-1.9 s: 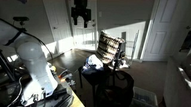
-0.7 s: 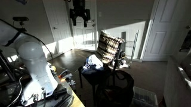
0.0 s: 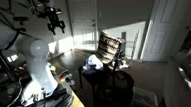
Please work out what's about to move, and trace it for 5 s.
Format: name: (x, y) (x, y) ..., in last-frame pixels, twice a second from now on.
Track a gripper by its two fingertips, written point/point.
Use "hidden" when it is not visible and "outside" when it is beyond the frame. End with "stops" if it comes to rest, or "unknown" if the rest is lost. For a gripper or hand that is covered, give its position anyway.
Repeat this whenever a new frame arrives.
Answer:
gripper: (64, 33)/(56, 35) (62, 37)/(56, 39) (64, 38)/(57, 38) (63, 38)/(56, 39) (64, 38)/(58, 39) (72, 35)/(66, 35) (73, 35)/(67, 35) (73, 35)/(67, 35) (73, 35)/(67, 35) (77, 33)/(71, 33) (83, 34)/(78, 34)

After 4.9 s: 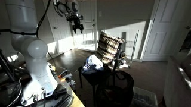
gripper: (81, 33)/(76, 34) (85, 37)/(80, 37) (85, 39)/(81, 38) (86, 39)/(81, 38) (91, 43)/(86, 42) (96, 48)/(92, 47) (99, 53)/(96, 52) (99, 52)/(94, 51) (99, 52)/(94, 51) (100, 53)/(96, 53) (100, 58)/(96, 57)

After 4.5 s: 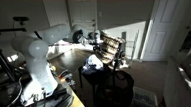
gripper: (100, 54)/(96, 53) (100, 58)/(96, 57) (99, 61)/(94, 59) (98, 60)/(94, 59) (98, 56)/(94, 56) (93, 57)/(88, 57) (89, 56)/(83, 56) (92, 54)/(87, 53) (93, 58)/(87, 58) (93, 59)/(88, 59) (96, 60)/(92, 60)

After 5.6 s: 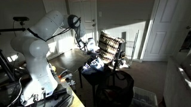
gripper: (96, 61)/(95, 61) (95, 60)/(94, 60) (93, 57)/(93, 57) (95, 54)/(95, 54) (93, 54)/(92, 54) (90, 56)/(87, 56) (92, 57)/(87, 57) (93, 56)/(88, 56) (97, 55)/(92, 56) (99, 59)/(95, 59) (97, 60)/(96, 60)

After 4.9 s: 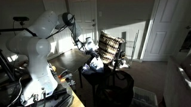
blue hooded sweatshirt: (93, 66) (93, 66) (92, 65) (92, 65) (91, 65) (91, 64) (93, 59) (96, 54) (100, 52) stops
gripper: (98, 60)/(96, 60) (93, 60)/(93, 60) (91, 58)/(91, 58) (91, 55)/(90, 55) (91, 56)/(90, 55) (91, 55)/(90, 55) (95, 47)/(95, 46) (97, 38)/(97, 38) (103, 32)/(103, 31) (101, 31)/(100, 30) (101, 31)/(100, 30)

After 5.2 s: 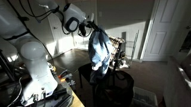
blue hooded sweatshirt: (100, 53) (104, 49) (105, 43) (104, 39) (102, 35) (102, 34) (102, 30) (100, 28) (98, 27) (103, 25) (113, 27)
gripper: (101, 31)/(100, 31) (106, 23)/(106, 23) (108, 12)/(108, 12) outside outside outside outside outside outside outside outside

